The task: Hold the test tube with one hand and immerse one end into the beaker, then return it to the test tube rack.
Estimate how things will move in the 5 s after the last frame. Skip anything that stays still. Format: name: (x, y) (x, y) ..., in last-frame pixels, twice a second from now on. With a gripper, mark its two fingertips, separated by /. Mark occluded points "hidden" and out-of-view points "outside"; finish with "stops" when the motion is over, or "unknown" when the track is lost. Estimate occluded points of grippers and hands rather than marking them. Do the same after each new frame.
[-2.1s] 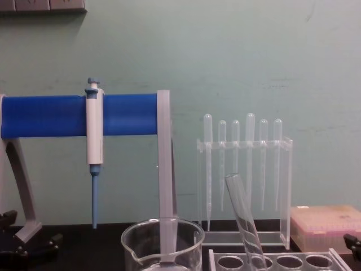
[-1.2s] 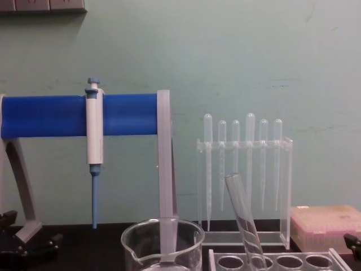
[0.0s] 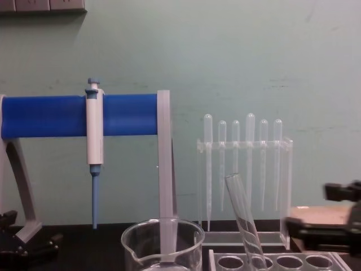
glass test tube: (250, 238) (251, 238) (252, 238) (253, 237) (262, 195) (263, 170) stops
robot's right gripper: (290, 228)/(326, 192) (222, 230)/(257, 197) (214, 223)/(241, 200) (226, 210)/(237, 202) (239, 147)/(249, 143) (241, 126)/(251, 122) stops

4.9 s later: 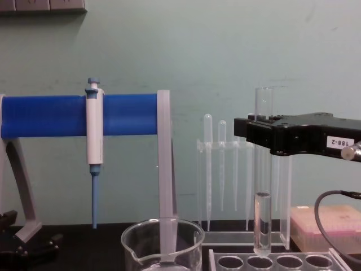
glass test tube: (263, 172) (263, 172) (263, 172) (263, 172) (261, 167) (251, 142) (180, 125) (164, 182) (165, 214) (171, 220) (169, 221)
robot's right gripper: (241, 128)/(251, 125) (240, 128)/(251, 125) (241, 128)/(251, 125) (241, 128)/(251, 125) (240, 128)/(251, 125) (225, 95)/(236, 92) (156, 86)/(168, 83) (142, 142)/(153, 138) (144, 179)/(156, 174) (151, 183)/(163, 179) (149, 184)/(161, 179)

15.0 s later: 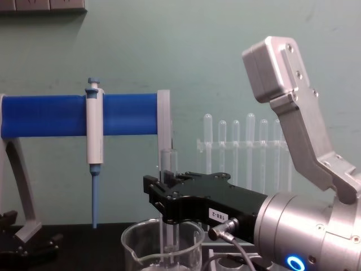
glass test tube: (169, 221) (169, 221) (168, 199) (189, 105) (249, 128) (268, 179) (265, 203) (259, 225) (255, 237) (251, 238) (251, 238)
robot's right gripper: (149, 184)/(161, 179) (149, 184)/(161, 179) (148, 165)/(160, 161) (165, 39)/(179, 38) (233, 74)/(246, 72) (246, 141)/(257, 137) (240, 167)/(251, 163) (233, 194)/(244, 188) (227, 208)/(243, 198) (260, 218)/(300, 196) (360, 202)/outside

